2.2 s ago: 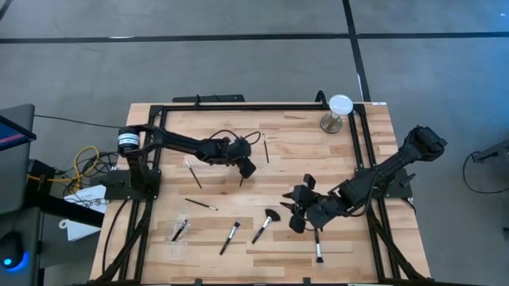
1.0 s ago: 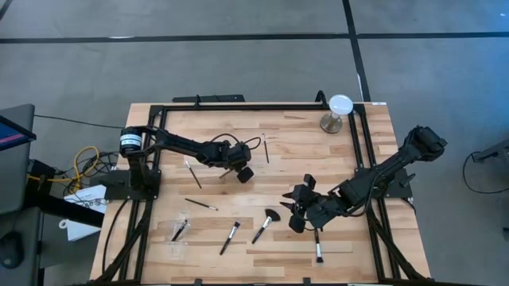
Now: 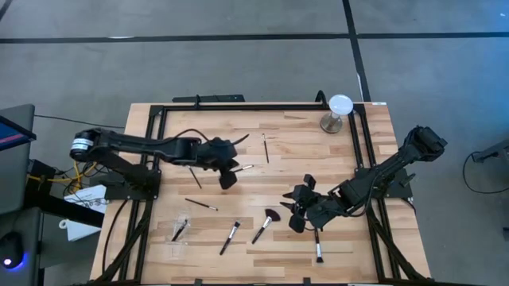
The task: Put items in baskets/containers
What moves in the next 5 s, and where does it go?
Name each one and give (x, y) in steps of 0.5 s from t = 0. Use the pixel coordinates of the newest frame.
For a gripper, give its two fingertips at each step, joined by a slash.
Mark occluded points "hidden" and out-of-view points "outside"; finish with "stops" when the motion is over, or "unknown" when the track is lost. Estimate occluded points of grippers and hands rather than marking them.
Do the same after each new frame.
thin makeup brush with silver ferrule: (236, 171) (236, 171) (236, 171) (236, 171) (236, 171) (234, 170) (223, 177) (207, 188) (194, 205) (186, 220) (182, 224)
robot's left gripper: (238, 164)/(238, 165) (232, 167)/(234, 173) (237, 160)/(239, 167) (240, 164)/(242, 170) (239, 166)/(241, 171) (238, 168)/(239, 169) (234, 169)/(234, 170) (213, 180)/(213, 180) (198, 202)/(198, 202) (191, 214)/(191, 215) (185, 221)/(185, 222)
robot's right gripper: (280, 203)/(282, 197) (279, 203)/(281, 197) (279, 200)/(281, 194) (280, 202)/(282, 196) (280, 202)/(282, 196) (280, 202)/(282, 195) (279, 201)/(281, 195) (276, 191)/(278, 186) stops

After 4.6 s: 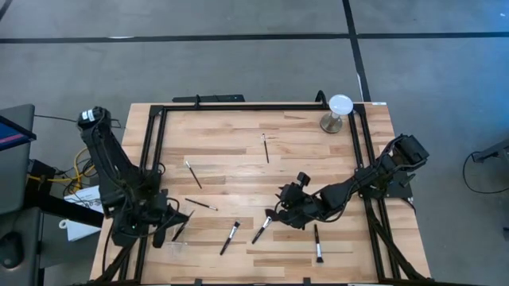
robot's left gripper: (189, 219)/(189, 219) (184, 221)/(184, 223) (183, 223)/(183, 229) (185, 218)/(185, 225) (203, 183)/(205, 190) (241, 180)/(241, 187) (251, 192)/(248, 200) (228, 197)/(221, 204) (204, 173)/(198, 180) (199, 173)/(192, 180) (201, 180)/(194, 187)
robot's right gripper: (276, 194)/(279, 188) (276, 194)/(279, 188) (275, 194)/(278, 189) (275, 194)/(278, 189) (268, 191)/(271, 186) (268, 191)/(271, 186) (267, 166)/(270, 163) (262, 138)/(265, 136) (263, 140)/(266, 138) (263, 142)/(268, 139) (265, 145)/(269, 143)

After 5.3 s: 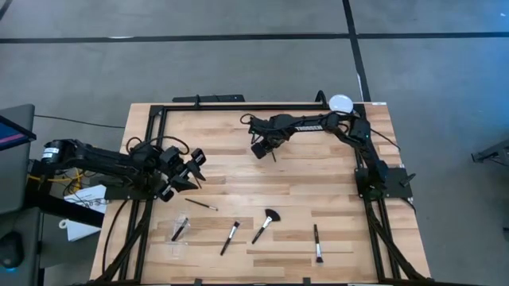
thin black makeup brush with pale tip: (270, 148) (271, 148) (274, 152) (275, 162) (277, 171) (280, 180) (280, 190) (278, 193) (276, 197) stops
robot's left gripper: (205, 180)/(199, 187) (205, 180)/(199, 187) (205, 180)/(199, 187) (206, 179)/(200, 187) (212, 176)/(207, 183) (243, 179)/(240, 187) (263, 180)/(260, 188) (263, 181)/(260, 194) (277, 185)/(274, 200) (277, 193)/(274, 206) (278, 193)/(276, 205)
robot's right gripper: (269, 147)/(273, 145) (273, 151)/(274, 150) (275, 156)/(275, 156) (275, 168)/(275, 168) (275, 172)/(275, 172) (280, 183)/(280, 182) (279, 193)/(279, 193) (275, 198)/(275, 197) stops

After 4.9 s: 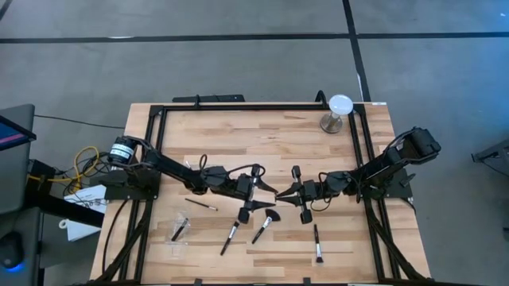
thin black makeup brush with pale tip: (275, 198) (275, 198) (275, 198) (276, 197) (271, 199) (240, 211) (211, 221) (196, 226) (181, 230) stops
robot's left gripper: (278, 193)/(275, 205) (278, 193)/(277, 202) (278, 194)/(277, 200) (279, 195)/(279, 196) (278, 196)/(277, 197) (242, 213)/(242, 215) (206, 217)/(205, 218) (190, 234)/(189, 235) (183, 228)/(182, 229) (185, 224)/(184, 225) (190, 225)/(190, 226)

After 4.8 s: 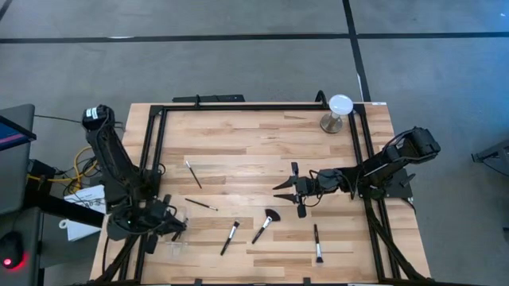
robot's left gripper: (187, 228)/(186, 229) (191, 229)/(190, 232) (192, 228)/(191, 233) (198, 223)/(197, 228) (203, 222)/(202, 227) (224, 193)/(224, 198) (239, 195)/(239, 200) (218, 198)/(219, 202) (208, 204)/(208, 209) (210, 202)/(209, 209) (212, 199)/(211, 205)

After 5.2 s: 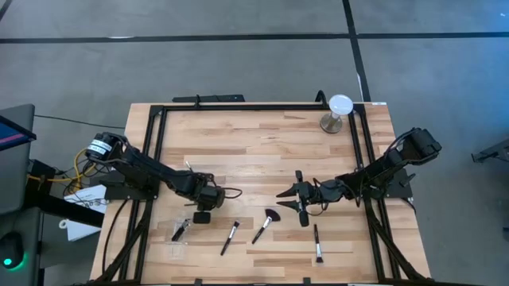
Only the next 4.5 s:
thin makeup brush with dark tip: (201, 204) (202, 204) (202, 202) (202, 198) (199, 198) (191, 205) (185, 217) (183, 223) (183, 226) (182, 228)
robot's left gripper: (212, 199)/(211, 204) (211, 199)/(211, 203) (211, 201)/(211, 202) (214, 198)/(214, 199) (214, 185)/(214, 186) (198, 196)/(198, 197) (190, 208)/(190, 208) (186, 218)/(186, 219) (187, 222)/(187, 222) (185, 226)/(185, 226)

